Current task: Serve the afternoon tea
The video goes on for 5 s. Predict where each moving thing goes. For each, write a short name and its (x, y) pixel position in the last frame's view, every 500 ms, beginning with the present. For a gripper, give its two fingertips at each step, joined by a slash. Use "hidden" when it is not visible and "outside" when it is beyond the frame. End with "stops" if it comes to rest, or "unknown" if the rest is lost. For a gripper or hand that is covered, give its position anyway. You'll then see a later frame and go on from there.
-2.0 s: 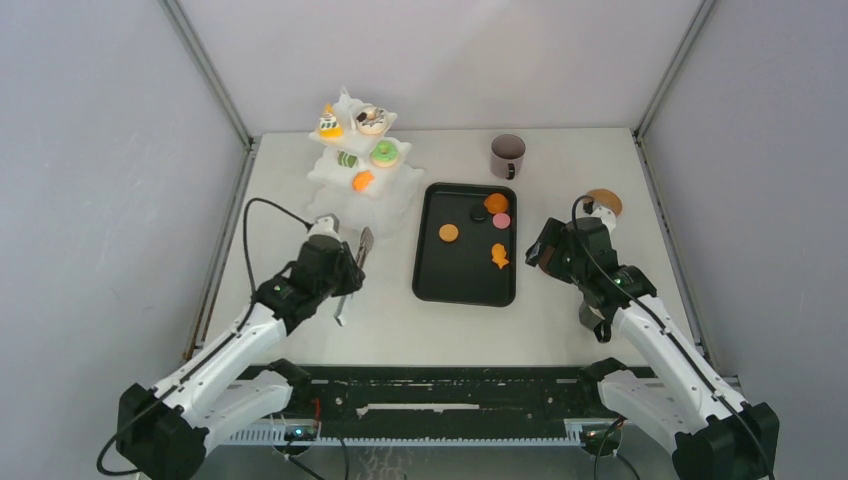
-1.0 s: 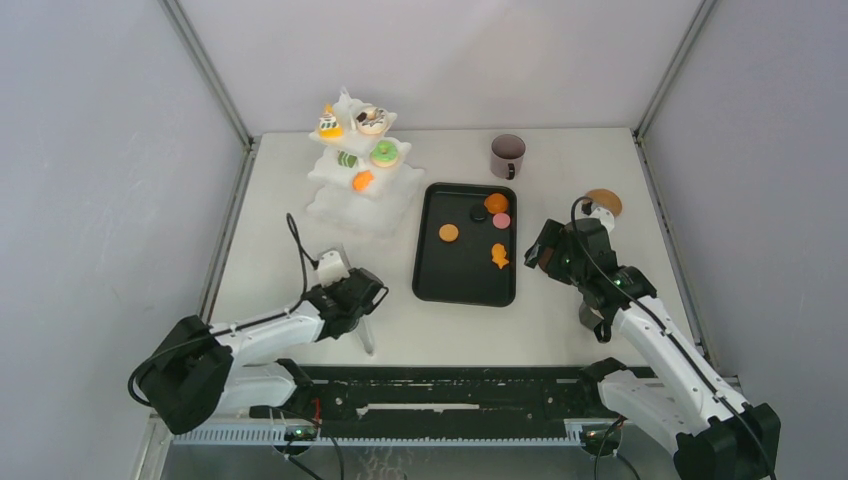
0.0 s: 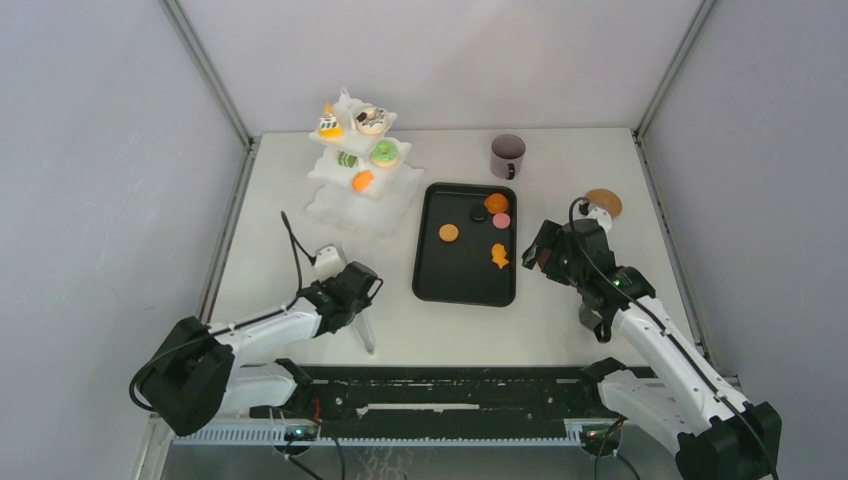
metal tongs: (351, 300) (347, 309) (348, 304) (349, 299) (350, 297) (347, 295) (348, 287) (374, 280) (407, 275) (423, 268) (429, 266)
robot's left gripper: (342, 305)/(360, 297) (340, 313)/(352, 309) (345, 298)/(354, 296) (339, 302)/(356, 294) (338, 308)/(365, 295) (345, 302)/(355, 297) (345, 278)/(345, 278) (377, 286)/(377, 286) (414, 275)/(419, 276) (415, 273)/(430, 276) (418, 274)/(436, 277)
robot's right gripper: (525, 254)/(559, 268) (525, 254)/(559, 268) (525, 254)/(559, 268) (527, 253)/(561, 267) (527, 253)/(561, 267) (526, 254)/(561, 268) (527, 253)/(561, 267) (535, 251)/(570, 266) (563, 243)/(598, 262) stops

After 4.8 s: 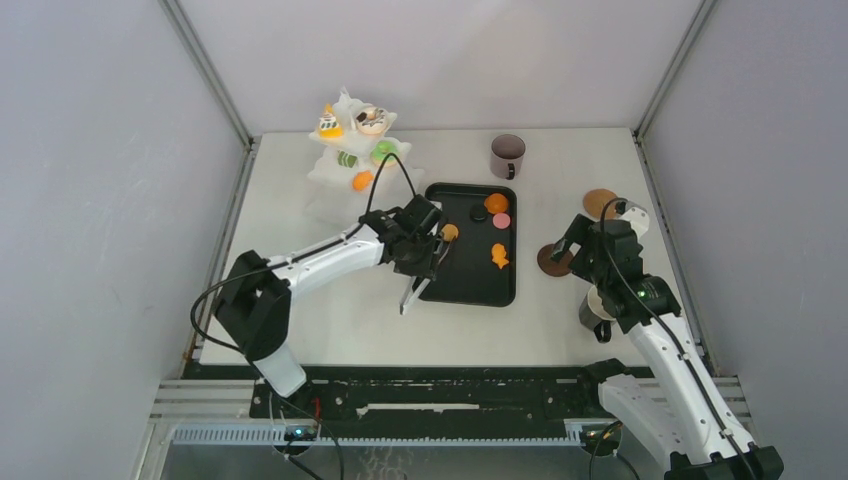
metal tongs: (428, 268) (432, 263) (432, 258) (430, 250) (411, 246) (374, 249) (347, 242) (344, 242) (344, 243) (343, 238) (364, 256)
round tan biscuit: (448, 232) (449, 232) (447, 230) (443, 221) (424, 210) (395, 216) hidden hidden hidden hidden hidden
robot's left gripper: (418, 274)/(434, 277) (424, 267)/(442, 270) (428, 265)/(442, 268) (422, 249)/(436, 251) (408, 245)/(422, 246) (366, 256)/(381, 254) (343, 248)/(356, 244) (340, 248)/(354, 244) (342, 249)/(360, 245) (339, 246)/(357, 241) (361, 259)/(369, 259)

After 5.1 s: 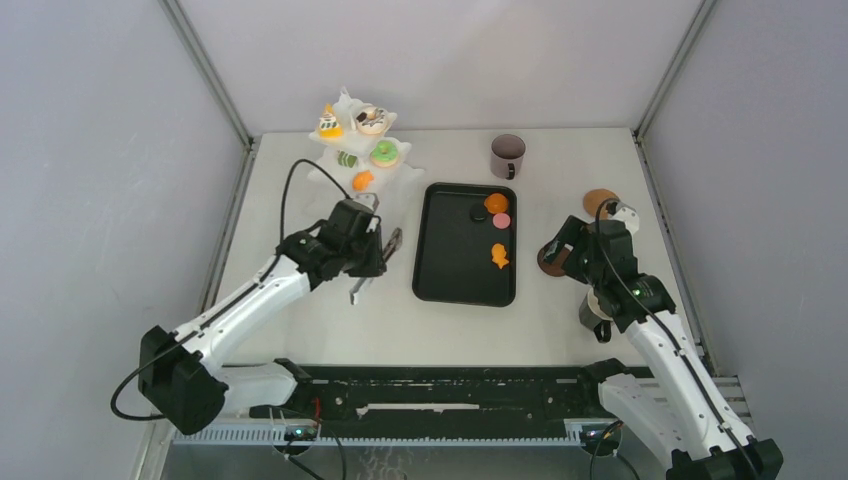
metal tongs: (371, 263) (419, 233) (444, 222) (450, 232) (451, 239) (452, 237) (442, 225) (425, 220) (402, 216) (394, 214) (394, 212)
robot's left gripper: (377, 267)/(384, 267) (426, 240)/(432, 240) (446, 223)/(456, 225) (445, 235)/(458, 239) (443, 245)/(458, 250) (450, 237)/(462, 241) (435, 221)/(448, 223) (425, 219)/(439, 220) (398, 217)/(412, 216) (389, 212)/(402, 210) (387, 213)/(401, 211)

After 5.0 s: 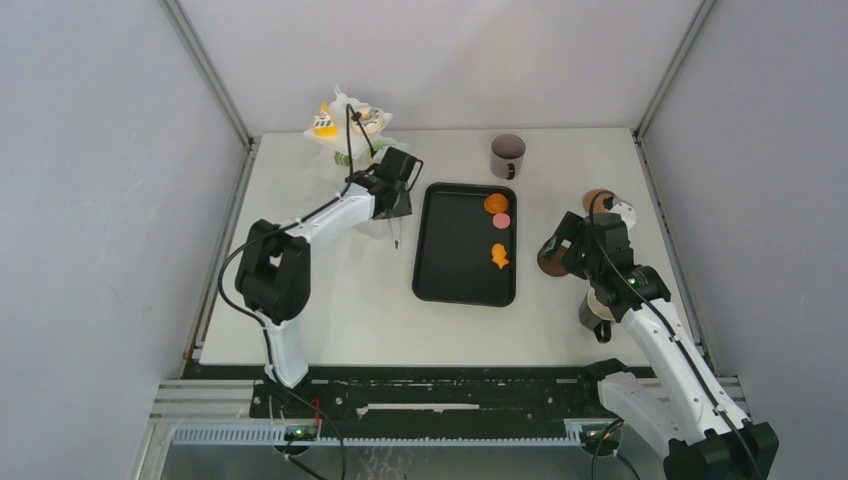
metal tongs: (394, 212) (394, 208) (392, 209) (401, 216) (412, 224) (431, 223) (453, 220) (476, 216) (474, 223) (456, 219) (411, 237)
round orange pastry: (496, 203) (496, 203) (496, 203) (496, 203) (496, 203) (496, 203) (496, 203) (496, 203) (496, 203) (478, 189) (437, 202)
robot's left gripper: (387, 213)/(402, 210) (388, 213)/(402, 210) (386, 218)/(402, 215) (388, 225)/(400, 223) (409, 231)/(415, 231) (453, 232)/(459, 233) (464, 224)/(477, 226) (471, 218)/(486, 222) (470, 227)/(478, 229) (456, 217)/(463, 219) (397, 244)/(405, 244)

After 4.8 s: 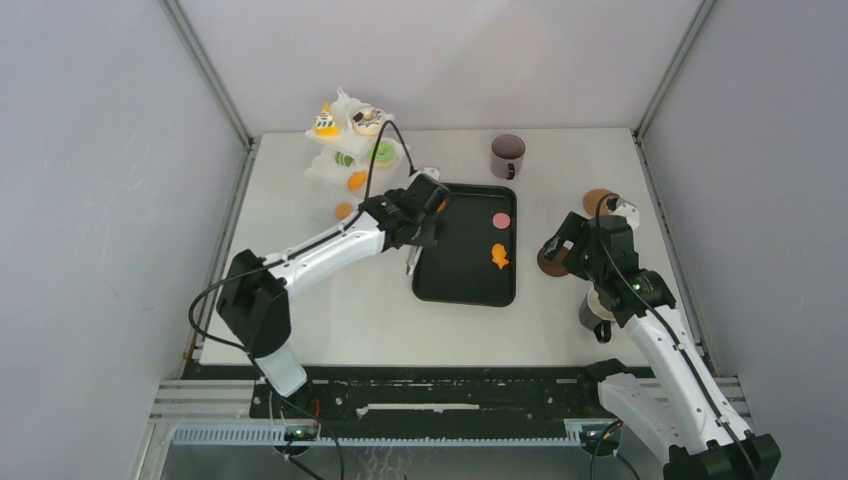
metal tongs: (424, 235) (382, 241) (373, 239) (370, 239) (358, 259) (310, 269) (307, 271) (309, 278) stops
round orange pastry: (437, 202) hidden hidden hidden (374, 212) stops
robot's left gripper: (419, 235)/(427, 236) (380, 241)/(388, 240) (367, 243)/(380, 241) (367, 243)/(383, 240) (366, 261)/(371, 260) (309, 274)/(313, 272) (308, 275)/(311, 272) (295, 293)/(315, 272) (284, 263)/(307, 239) (360, 252)/(392, 249) (385, 261)/(417, 262)
robot's right gripper: (547, 244)/(581, 260) (544, 244)/(578, 260) (544, 244)/(578, 260) (545, 244)/(580, 260) (545, 245)/(579, 261) (544, 249)/(578, 264) (544, 249)/(577, 264) (545, 249)/(579, 265) (543, 249)/(577, 265) (516, 259)/(550, 268) (549, 243)/(582, 258)

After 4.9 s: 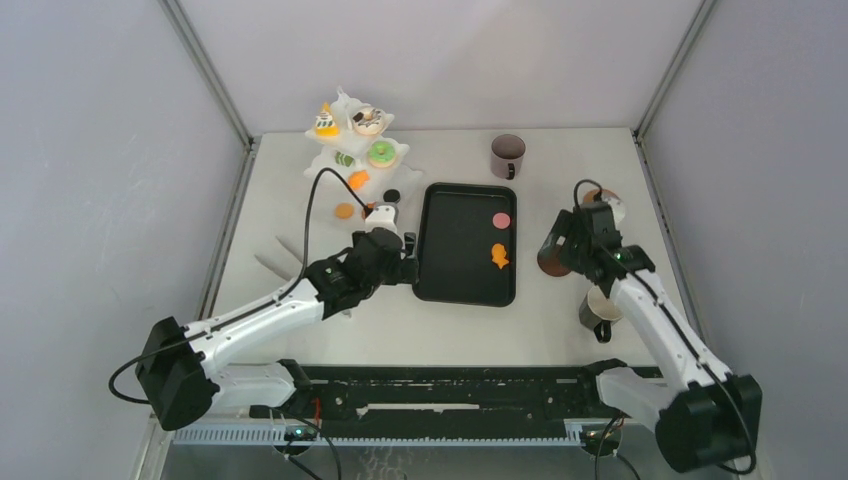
dark brown coaster: (555, 260) (555, 260) (555, 260) (544, 234) stops
light wooden coaster: (602, 204) (602, 204) (602, 204) (602, 204) (602, 204) (602, 204) (604, 217) (606, 227) stops
robot's left gripper: (384, 262)/(416, 263) (383, 256)/(416, 258) (370, 249)/(405, 252) (365, 247)/(400, 249) (364, 248)/(399, 251) (359, 247)/(394, 248) (354, 244)/(389, 245) (355, 244)/(390, 246) (355, 247)/(390, 250) stops
robot's right gripper: (545, 248)/(578, 263) (548, 241)/(562, 247) (547, 251)/(551, 253) (545, 220)/(549, 222) (541, 192)/(556, 200) (576, 173)/(587, 177) (593, 209)/(604, 215) (595, 221)/(616, 234) (611, 231)/(635, 252) (609, 297)/(632, 325) (588, 306)/(614, 331)

